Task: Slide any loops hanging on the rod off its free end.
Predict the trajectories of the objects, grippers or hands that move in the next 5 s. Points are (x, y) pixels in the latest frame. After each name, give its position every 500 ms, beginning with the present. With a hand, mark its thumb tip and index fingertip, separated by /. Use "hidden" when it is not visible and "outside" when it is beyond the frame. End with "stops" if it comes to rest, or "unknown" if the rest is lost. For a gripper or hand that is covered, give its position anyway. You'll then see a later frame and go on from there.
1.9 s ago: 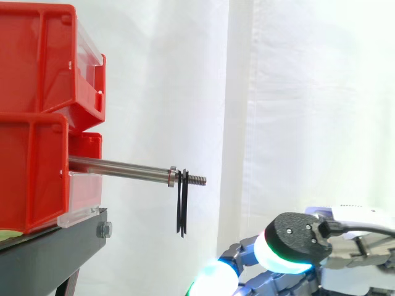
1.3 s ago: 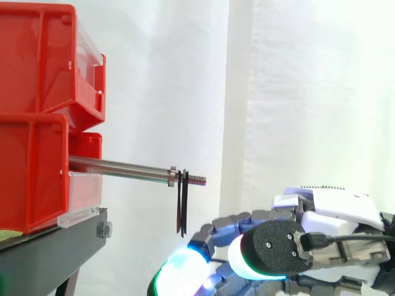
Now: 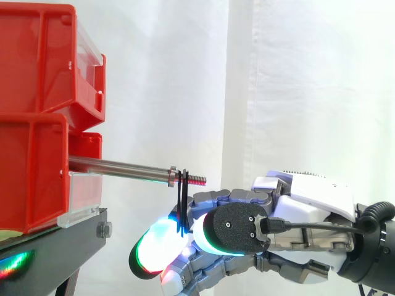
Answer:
black square loop: (179, 202) (179, 202) (179, 202) (179, 202) (178, 201) (173, 193) (167, 185) (169, 194) (175, 202) (188, 211) (209, 216)
black square loop: (183, 203) (183, 203) (183, 203) (183, 203) (183, 203) (181, 195) (179, 187) (181, 196) (188, 205) (202, 212) (219, 214)
black square loop: (186, 202) (186, 202) (186, 202) (186, 202) (186, 202) (187, 194) (191, 185) (193, 194) (200, 201) (213, 205) (230, 206)
threaded steel rod: (137, 172) (137, 172) (137, 172) (137, 172) (137, 172) (137, 172) (137, 171) (137, 172) (138, 175) (140, 182) (141, 185)
five-fingered robot hand: (196, 234)/(152, 258) (193, 234)/(151, 259) (190, 229)/(150, 256) (187, 220)/(148, 251) (184, 218)/(147, 249) (179, 211)/(148, 243) (177, 205)/(152, 238) (180, 216)/(158, 249) (190, 224)/(169, 258) (209, 231)/(189, 264) (230, 228)/(212, 264)

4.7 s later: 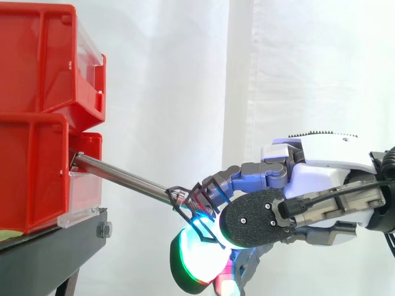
black square loop: (193, 215) (220, 216) (248, 218) (270, 220) (283, 223) (285, 215) (298, 199) (296, 211) (290, 207) (287, 216) (294, 226)
black square loop: (207, 215) (226, 213) (245, 212) (263, 220) (276, 231) (279, 220) (296, 202) (292, 217) (288, 212) (288, 224) (295, 234)
black square loop: (218, 206) (238, 206) (257, 206) (262, 205) (259, 202) (266, 196) (293, 195) (291, 210) (288, 209) hidden hidden
five-fingered robot hand: (217, 233)/(196, 266) (239, 225)/(222, 262) (261, 216)/(248, 258) (273, 204)/(258, 244) (275, 192)/(259, 226) (270, 186)/(260, 222) (260, 175)/(262, 215) (263, 183)/(263, 220) (261, 177)/(261, 216) (268, 190)/(263, 227) (277, 202)/(268, 235)

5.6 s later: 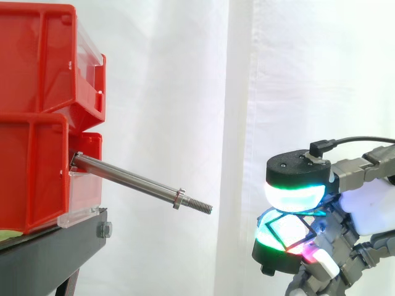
black square loop: (301, 213) (294, 224) (294, 225) (294, 226) (299, 221) (301, 226) (303, 233) (304, 237) (301, 232) (298, 227) (297, 224)
black square loop: (291, 232) (287, 235) (291, 236) (295, 236) (299, 277) hidden hidden hidden hidden hidden hidden
five-fingered robot hand: (273, 201)/(272, 239) (276, 201)/(270, 236) (274, 197)/(270, 236) (272, 194)/(270, 235) (272, 200)/(272, 237) (275, 205)/(275, 242) (277, 210)/(276, 246) (278, 213)/(276, 248) (275, 207)/(273, 243) (273, 201)/(269, 238) (272, 199)/(268, 236)

